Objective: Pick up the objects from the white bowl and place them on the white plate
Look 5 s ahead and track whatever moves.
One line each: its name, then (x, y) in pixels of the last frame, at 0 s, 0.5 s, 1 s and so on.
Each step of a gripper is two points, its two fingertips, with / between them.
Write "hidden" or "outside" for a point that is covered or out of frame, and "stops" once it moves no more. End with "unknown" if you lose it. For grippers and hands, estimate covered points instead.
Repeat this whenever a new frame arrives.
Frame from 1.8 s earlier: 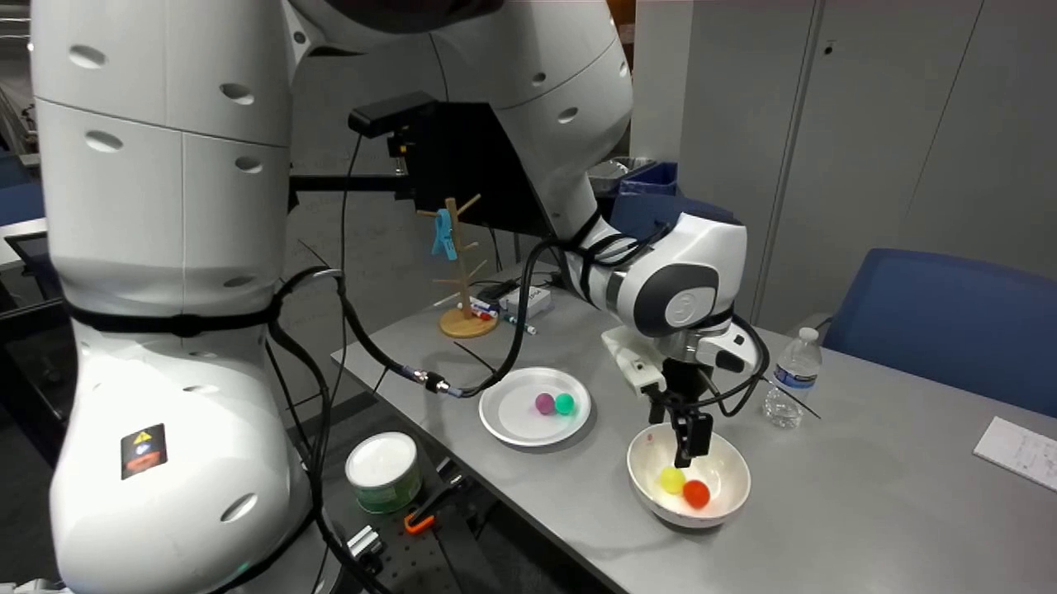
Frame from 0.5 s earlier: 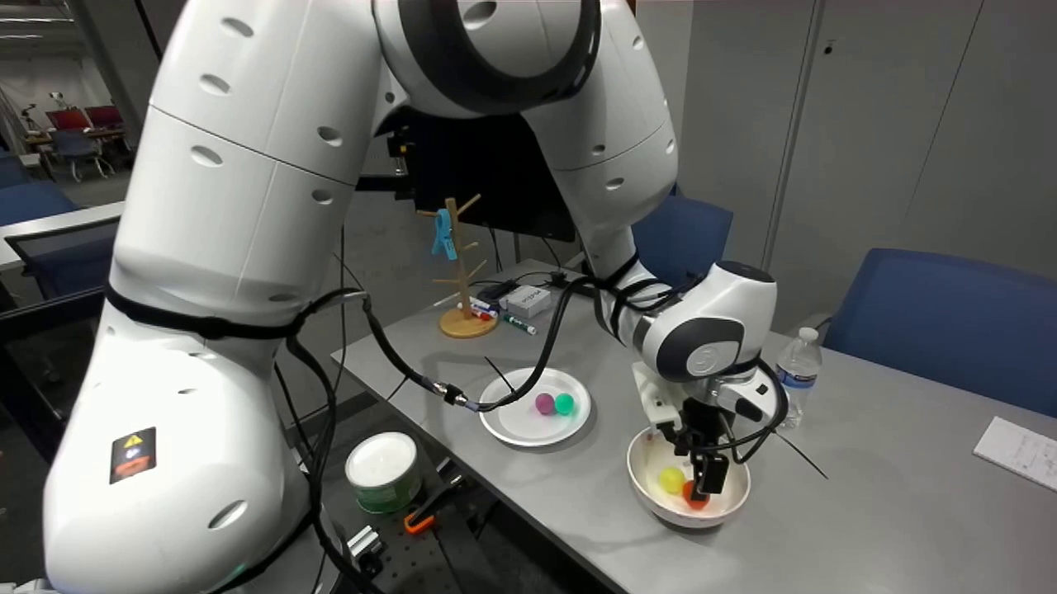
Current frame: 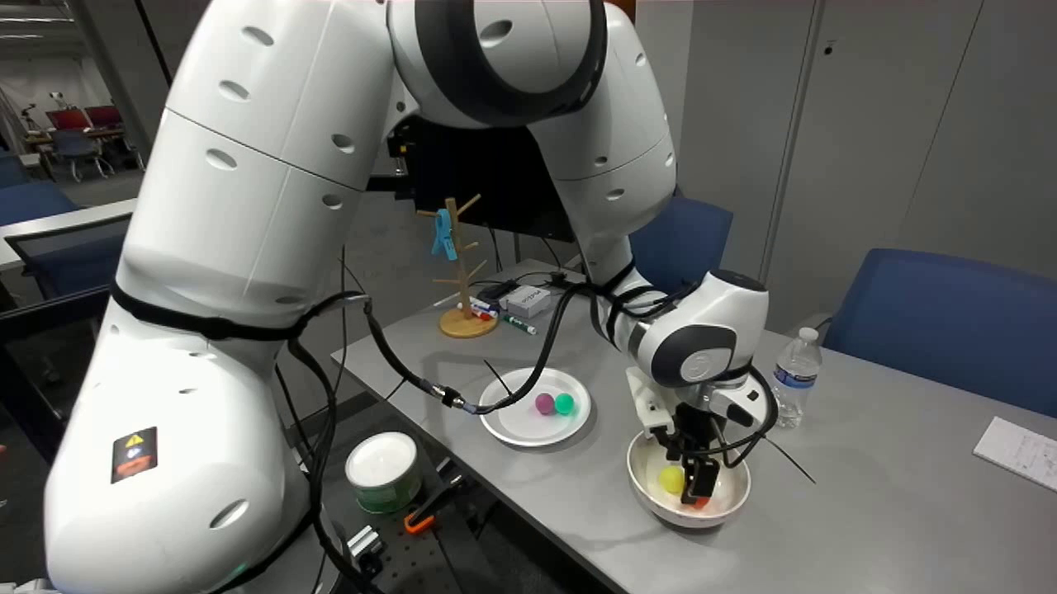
yellow ball: (672, 480) (674, 475) (677, 465) (672, 422) (637, 381) (582, 376) (557, 393) (551, 407) (550, 418) stops
gripper: (687, 501)/(672, 462) (675, 493)/(668, 471) (677, 489)/(670, 471) (687, 437)/(677, 421) (643, 382)/(633, 369) (585, 380)/(575, 368) (559, 407)/(549, 394) (552, 417)/(541, 404) (560, 422)/(536, 394) (584, 416)/(558, 386) (641, 422)/(611, 391)

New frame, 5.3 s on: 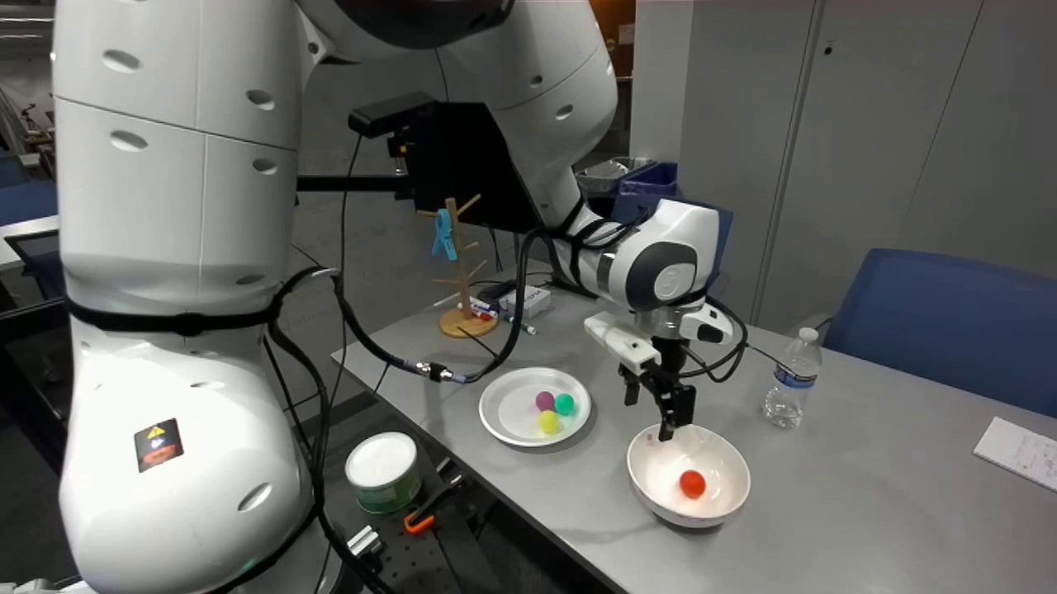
red ball: (692, 483) (692, 483) (692, 483) (692, 483) (694, 485) (695, 485) (701, 454) (685, 395) (624, 368) (578, 380) (569, 395)
gripper: (663, 437)/(631, 405) (694, 472)/(661, 437) (705, 493)/(672, 456) (715, 506)/(684, 470) (710, 501)/(693, 481) (710, 499)/(695, 481) (717, 476)/(702, 460) (703, 408)/(687, 394) (640, 378)/(626, 366) (588, 390)/(575, 378) (574, 411)/(562, 399)

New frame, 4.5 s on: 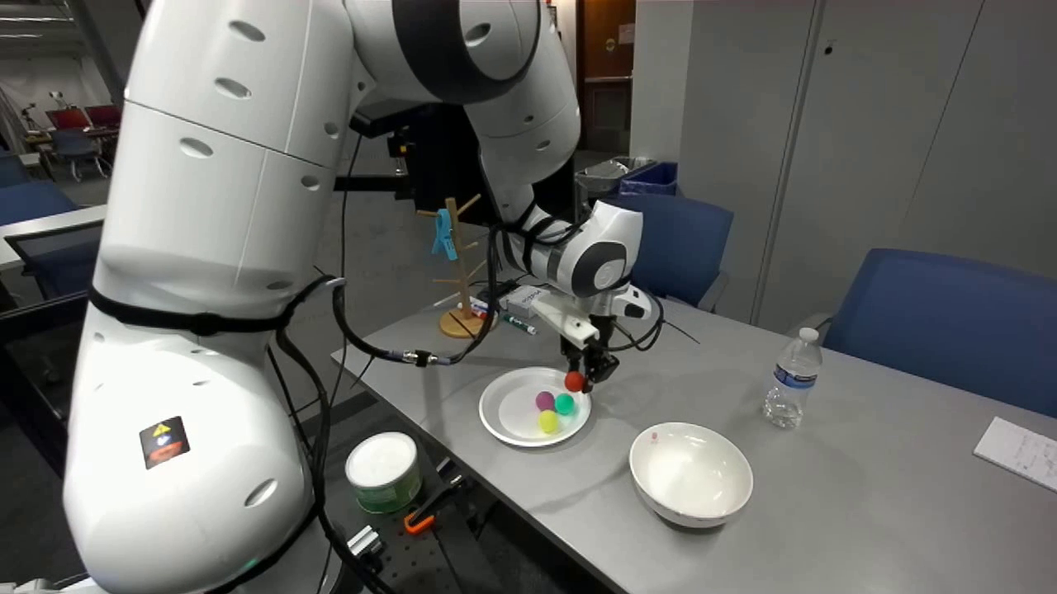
red ball: (575, 381) (569, 396) (562, 410) (558, 416) stops
gripper: (586, 391)/(573, 380) (574, 411)/(562, 399) (577, 411)/(563, 397) (585, 419)/(557, 393) (587, 412)/(559, 386) (590, 383)/(560, 358) (582, 356)/(549, 333) (562, 330)/(527, 309) stops

